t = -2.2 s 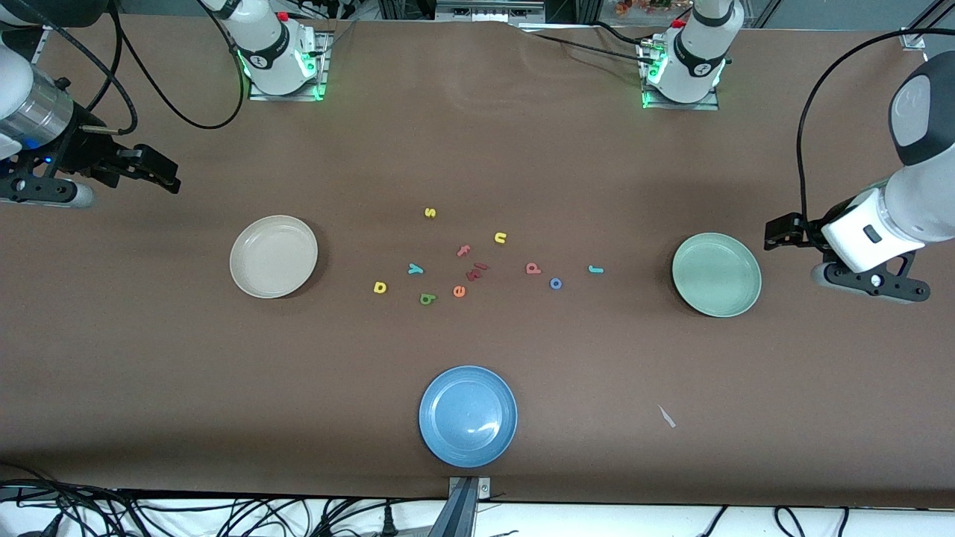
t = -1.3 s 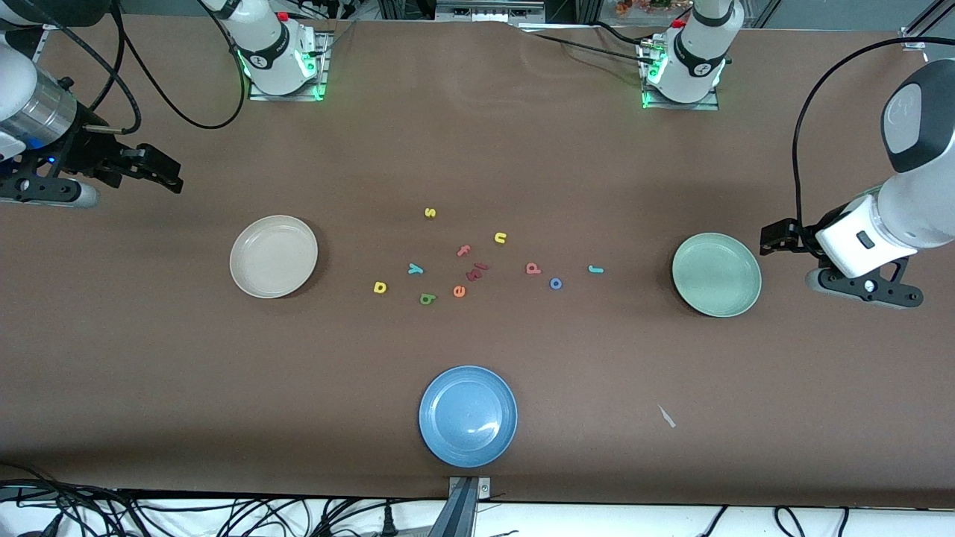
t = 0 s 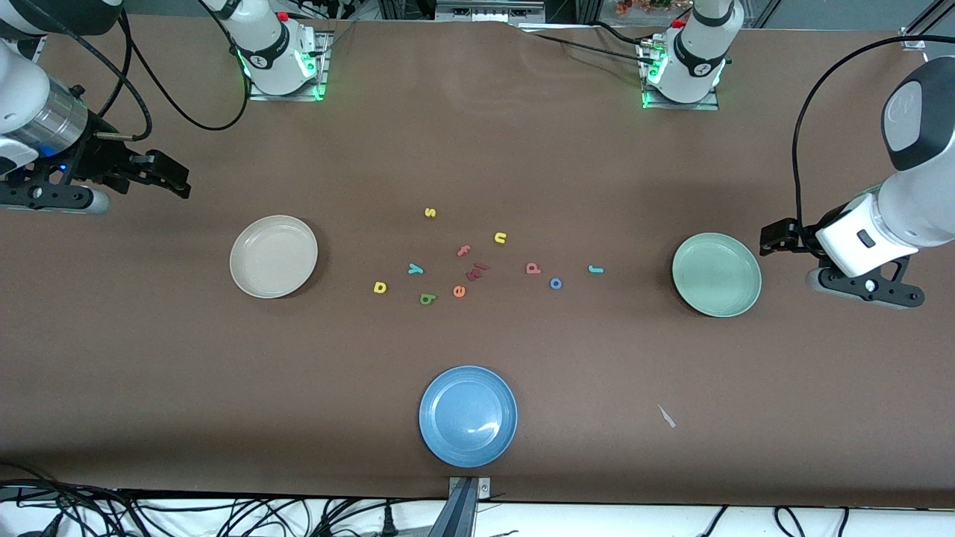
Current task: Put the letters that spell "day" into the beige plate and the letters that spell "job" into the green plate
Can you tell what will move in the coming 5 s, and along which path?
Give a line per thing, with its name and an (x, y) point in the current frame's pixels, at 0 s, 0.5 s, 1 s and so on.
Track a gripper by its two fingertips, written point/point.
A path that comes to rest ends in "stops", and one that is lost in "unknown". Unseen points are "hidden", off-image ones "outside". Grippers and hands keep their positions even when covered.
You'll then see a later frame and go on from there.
robot's left gripper: (763, 250)/(817, 262) (763, 251)/(816, 263) (757, 260)/(810, 271) (752, 259)/(805, 271) (666, 268)/(715, 272) (609, 295)/(646, 276) (587, 298)/(610, 269) (586, 286)/(602, 259) (587, 280)/(597, 260) (588, 276)/(594, 265) (590, 272)/(592, 268)
robot's right gripper: (130, 189)/(185, 193) (180, 213)/(234, 213) (277, 254)/(323, 261) (331, 278)/(370, 290) (358, 281)/(385, 293) (365, 283)/(390, 294) (368, 283)/(390, 294) (375, 287)/(385, 292) (338, 282)/(349, 286) (274, 267)/(286, 269) (263, 261)/(280, 263)

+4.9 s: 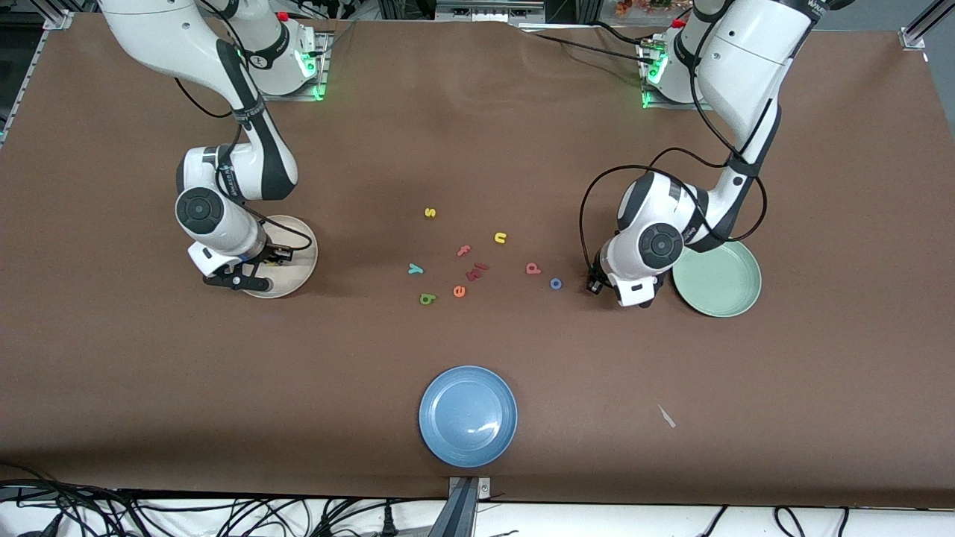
robot's left gripper: (590, 273)/(592, 268) (597, 274)/(600, 271) (677, 254)/(682, 252) (723, 265)/(728, 265) (721, 280)/(747, 278) (624, 282)/(662, 265) (537, 281)/(570, 264) (545, 293)/(571, 277) (539, 286)/(558, 274) (546, 290)/(563, 280) (550, 290)/(558, 285)
robot's right gripper: (266, 261)/(279, 262) (257, 256)/(294, 263) (323, 251)/(356, 271) (380, 259)/(405, 286) (400, 262)/(421, 291) (408, 259)/(428, 286) (416, 271)/(422, 279) (382, 271)/(389, 279) (304, 270)/(314, 276) (282, 257)/(292, 261) (281, 234)/(294, 240)

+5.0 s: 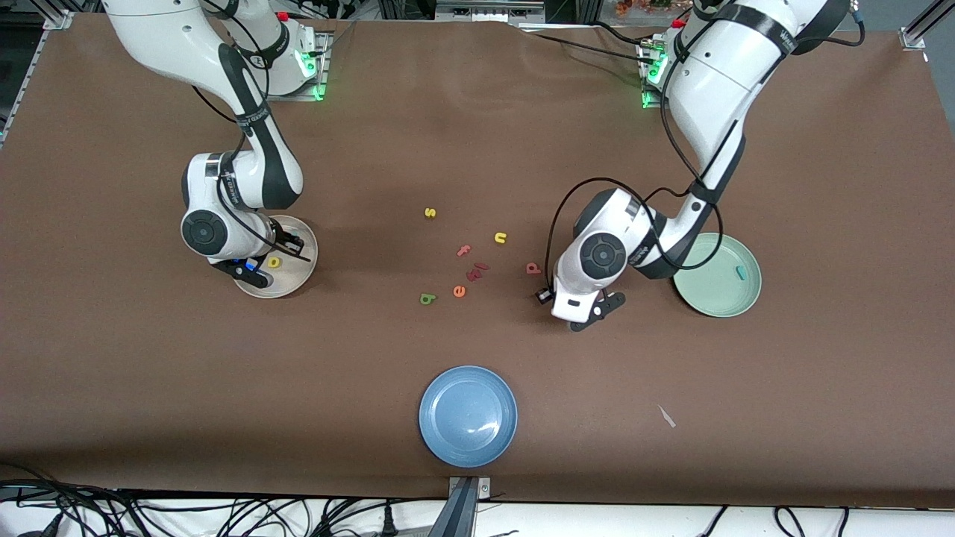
robot's left gripper: (551, 291)/(559, 286) (643, 283)/(654, 278) (705, 278)/(715, 276) (701, 280)/(718, 277) (660, 279)/(700, 266) (541, 275)/(575, 257) (526, 277)/(555, 263) (525, 284)/(552, 271) (521, 283)/(550, 270) stops
robot's right gripper: (280, 233)/(294, 240) (276, 243)/(311, 261) (344, 264)/(374, 290) (393, 296)/(417, 326) (414, 292)/(434, 320) (419, 290)/(436, 315) (425, 295)/(433, 306) (405, 291)/(413, 300) (321, 284)/(332, 291) (266, 257)/(278, 261) (258, 246)/(269, 250)

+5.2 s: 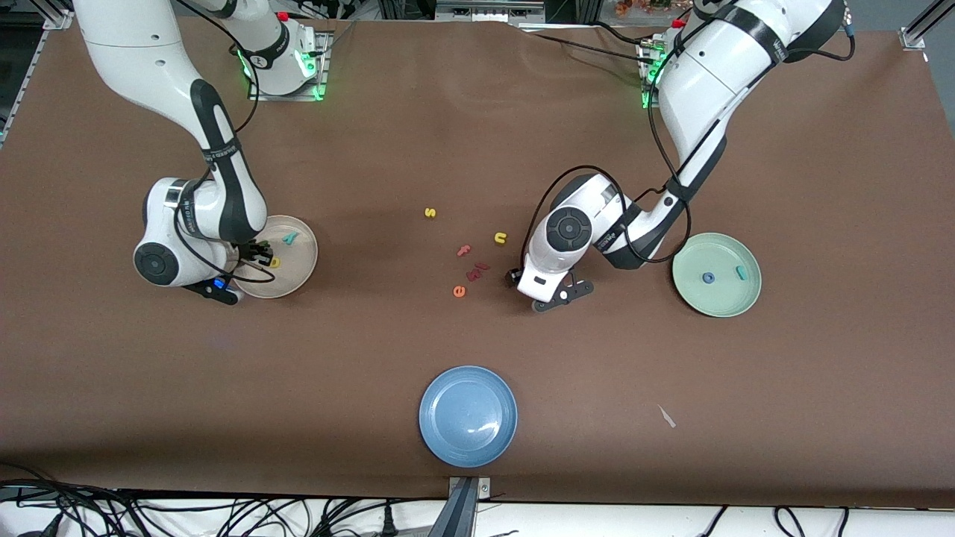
robot's left gripper: (517, 282)/(549, 270) (520, 282)/(549, 271) (522, 281)/(544, 273) (523, 278)/(543, 271) (527, 274)/(540, 269) (544, 283)/(556, 278) (629, 288)/(643, 284) (697, 280)/(711, 279) (691, 268)/(714, 267) (716, 276)/(768, 275) (744, 271)/(801, 274)
robot's right gripper: (254, 244)/(266, 248) (234, 243)/(268, 256) (193, 249)/(239, 261) (132, 215)/(188, 224) (140, 213)/(196, 220) (119, 197)/(176, 203) (99, 176)/(155, 183) stops

